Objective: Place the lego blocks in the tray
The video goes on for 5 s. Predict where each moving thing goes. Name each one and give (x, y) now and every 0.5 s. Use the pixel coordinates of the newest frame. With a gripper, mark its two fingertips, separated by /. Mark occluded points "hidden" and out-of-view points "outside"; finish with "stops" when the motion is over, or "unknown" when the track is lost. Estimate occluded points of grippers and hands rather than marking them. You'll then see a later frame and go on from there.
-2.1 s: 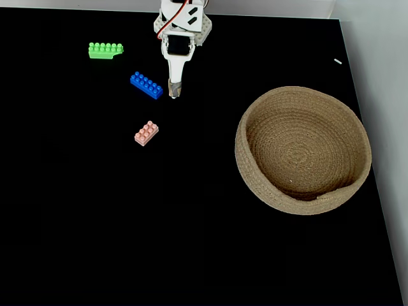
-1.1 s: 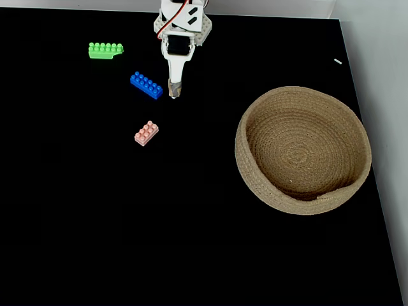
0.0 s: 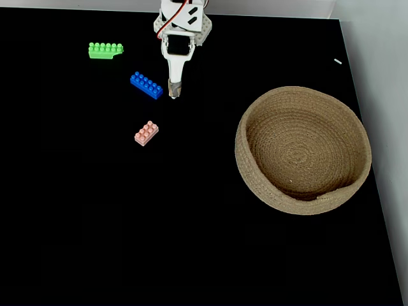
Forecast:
green lego block: (106, 50) (106, 50) (106, 50) (106, 50) (106, 50) (109, 64) (184, 89) (267, 111) (271, 139) (276, 166) (279, 182)
white robot gripper: (174, 96)/(173, 98) (146, 82)/(153, 73) (102, 66)/(112, 50) (99, 63)/(105, 42) (105, 64)/(107, 48) (109, 74)/(112, 61) (188, 96)/(184, 83) (262, 110)/(254, 98) (205, 103)/(212, 87) (147, 96)/(169, 76) (116, 92)/(145, 72)

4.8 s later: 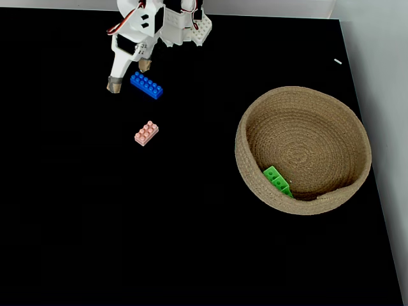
blue lego block: (147, 85) (146, 87) (135, 103) (123, 118) (122, 119) (122, 119) (124, 118) (146, 105) (174, 90) (223, 91) (275, 121)
white robot gripper: (113, 91)/(144, 69) (120, 94)/(146, 75) (132, 91)/(146, 81) (130, 94)/(140, 87) (120, 112)/(135, 97) (111, 125)/(127, 107) (114, 123)/(125, 108) (138, 110)/(146, 96) (166, 96)/(173, 82) (216, 97)/(220, 82) (272, 122)/(273, 103)

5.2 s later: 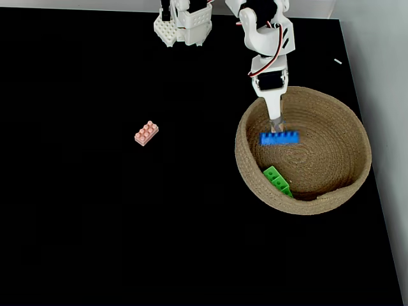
blue lego block: (279, 138) (270, 122) stops
pink lego block: (147, 133) (147, 133) (147, 133) (147, 133) (147, 133) (147, 133) (145, 124) (189, 110) (218, 129) (246, 147) (268, 162)
white robot gripper: (277, 131)/(278, 110) (258, 130)/(244, 112) (193, 109)/(170, 90) (161, 116)/(139, 96) (164, 140)/(140, 117) (154, 146)/(141, 126) (151, 133)/(140, 120) (193, 119)/(183, 104) (211, 113)/(205, 101) (228, 108)/(226, 99) (235, 100)/(235, 95)

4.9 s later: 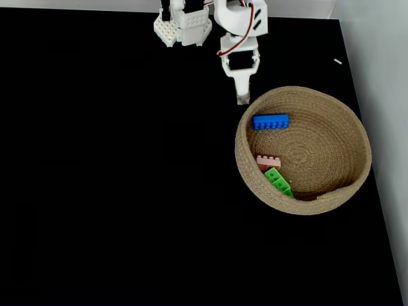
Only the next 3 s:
white robot gripper: (243, 103)/(244, 97) (205, 89)/(203, 87) (192, 89)/(189, 89) (185, 94)/(183, 94) stops

